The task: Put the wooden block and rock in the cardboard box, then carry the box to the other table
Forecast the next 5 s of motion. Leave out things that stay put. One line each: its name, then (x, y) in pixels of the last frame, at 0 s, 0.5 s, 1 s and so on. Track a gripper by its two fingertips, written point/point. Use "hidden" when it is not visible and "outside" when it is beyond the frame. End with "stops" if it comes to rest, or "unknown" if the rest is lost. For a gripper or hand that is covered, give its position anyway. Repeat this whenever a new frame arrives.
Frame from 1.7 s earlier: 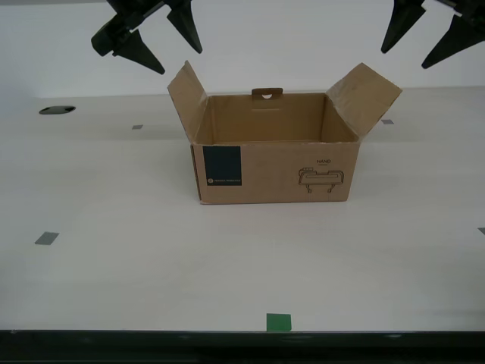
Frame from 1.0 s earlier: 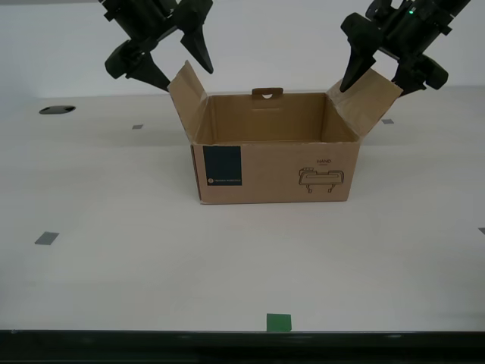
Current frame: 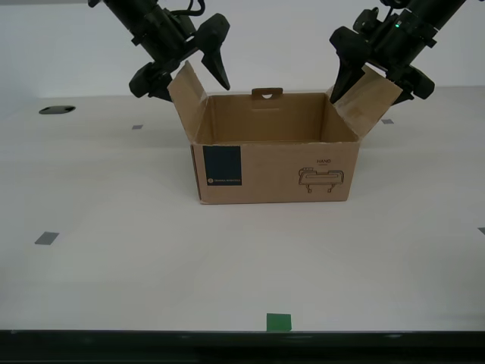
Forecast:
open cardboard box: (279, 138) (280, 138) (281, 138) (284, 133) (286, 124) (289, 115) (293, 97) (296, 86) (299, 87) (303, 89) (304, 91)
speckled pinkish rock: hidden hidden hidden hidden hidden (273, 129) (275, 120) (276, 113) (278, 114) (282, 116) (282, 119)
left gripper: (189, 106)/(229, 89) (195, 106)/(220, 95) (201, 105)/(211, 101) (204, 99)/(208, 97) (205, 90)/(209, 88) (206, 80)/(210, 79) (202, 61)/(206, 59) (198, 48)/(202, 46) (200, 47)/(204, 45) (203, 48)/(207, 46) (203, 50)/(207, 48)
right gripper: (331, 103)/(374, 111) (336, 104)/(362, 110) (340, 106)/(351, 108) (345, 100)/(350, 102) (349, 90)/(354, 92) (354, 81)/(359, 82) (365, 57)/(370, 59) (373, 44)/(378, 46) (377, 45)/(382, 48) (380, 47)/(385, 49) (381, 48)/(386, 51)

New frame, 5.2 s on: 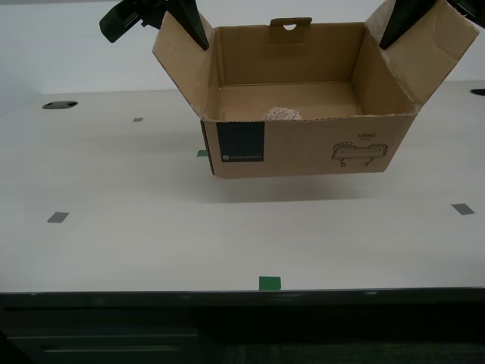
open cardboard box: (305, 92) (302, 92) (299, 91) (301, 93) (295, 95) (293, 96) (295, 99) (301, 101) stops
speckled pinkish rock: (283, 120) (280, 119) (279, 119) (280, 121) (274, 124) (273, 126) (274, 128) (278, 129) stops
left gripper: (203, 52)/(207, 50) (203, 51)/(207, 49) (201, 50)/(205, 49) (198, 55)/(202, 54) (189, 63)/(193, 62) (189, 63)/(193, 61) (190, 62)/(194, 60) (195, 62)/(199, 60) (197, 61)/(201, 59) (196, 64)/(199, 63) (196, 65)/(200, 63)
right gripper: (382, 49)/(387, 52) (381, 49)/(387, 52) (379, 49)/(384, 51) (378, 47)/(383, 50) (373, 46)/(378, 49) (373, 48)/(378, 50) (377, 51)/(382, 54) (380, 54)/(386, 56) stops

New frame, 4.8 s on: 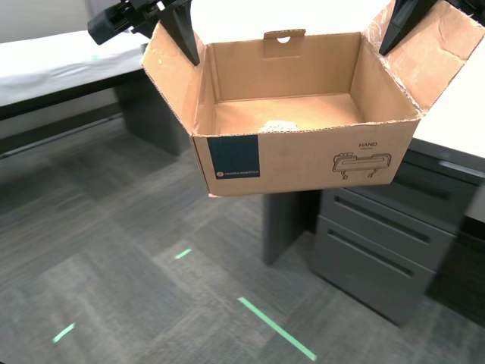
open cardboard box: (302, 102) (305, 102) (307, 102) (308, 101) (310, 99) (310, 97) (308, 96) stops
speckled pinkish rock: (279, 133) (282, 130) (284, 128) (283, 128) (284, 126) (285, 125) (285, 124) (284, 124) (284, 121) stops
left gripper: (194, 67)/(198, 65) (200, 61)/(203, 60) (205, 56)/(209, 55) (206, 56)/(210, 55) (210, 53)/(213, 51) (211, 51)/(215, 50) (211, 51)/(215, 49) (211, 51)/(214, 49) (213, 47)/(217, 45) stops

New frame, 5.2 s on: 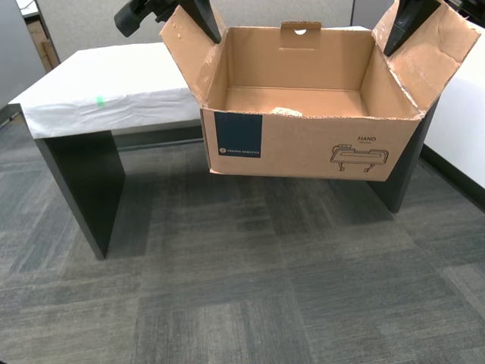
open cardboard box: (308, 93) (308, 96) (311, 104) (312, 107) (311, 102) (317, 103) (316, 101) (317, 99) (317, 98) stops
speckled pinkish rock: (285, 120) (285, 123) (288, 136) (289, 137) (287, 133) (290, 134) (290, 132) (290, 130) stops
left gripper: (215, 45)/(219, 43) (212, 54)/(216, 52) (208, 79)/(211, 77) (208, 78)/(212, 77) (208, 71)/(211, 69) (213, 71)/(217, 70) (214, 69)/(217, 68) (215, 68)/(219, 67) (217, 67)/(221, 65) stops

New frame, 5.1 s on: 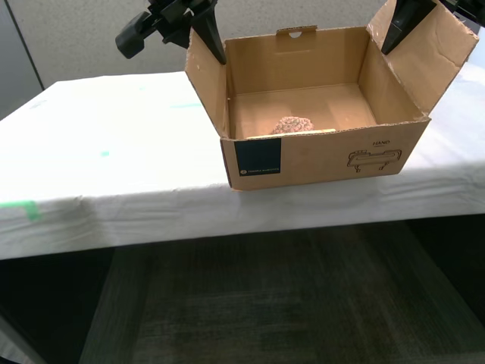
open cardboard box: (320, 96) (318, 96) (312, 105) (289, 108) (281, 103) (261, 97) (266, 99) (275, 98) (275, 96) (278, 97) (272, 111)
speckled pinkish rock: (293, 129) (292, 128) (286, 136) (264, 136) (259, 127) (244, 117) (252, 118) (260, 118) (260, 116) (259, 117) hidden
light wooden block: (292, 140) (291, 139) (286, 146) hidden hidden hidden hidden (259, 124) (260, 124) (261, 125) hidden
left gripper: (221, 66)/(224, 64) (221, 66)/(224, 64) (211, 72)/(215, 71) (184, 61)/(188, 59) (194, 66)/(198, 64) (187, 62)/(190, 60) (194, 71)/(197, 69) (202, 76)/(205, 74) (202, 74)/(205, 73) (198, 74)/(210, 72) (189, 79)/(223, 65)
right gripper: (383, 54)/(389, 56) (382, 54)/(387, 56) (378, 58)/(383, 61) (359, 62)/(365, 64) (338, 62)/(343, 63) (314, 61)/(318, 62) (315, 61)/(319, 62) (321, 58)/(325, 60) (317, 56)/(325, 58) (307, 54)/(334, 58) (297, 52)/(339, 55)

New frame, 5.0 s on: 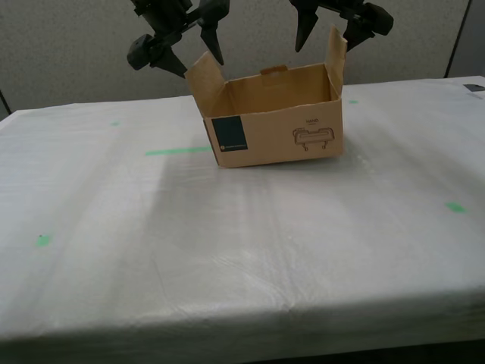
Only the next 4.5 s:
open cardboard box: (272, 111) (282, 120) stops
left gripper: (189, 79)/(223, 65) (189, 83)/(227, 63) outside outside outside (51, 2)/(95, 0) stops
right gripper: (297, 52)/(339, 55) (317, 62)/(359, 61) outside outside outside (418, 3)/(477, 10) (418, 15)/(478, 21) (418, 35)/(478, 39) (418, 43)/(478, 47) (418, 43)/(478, 47)

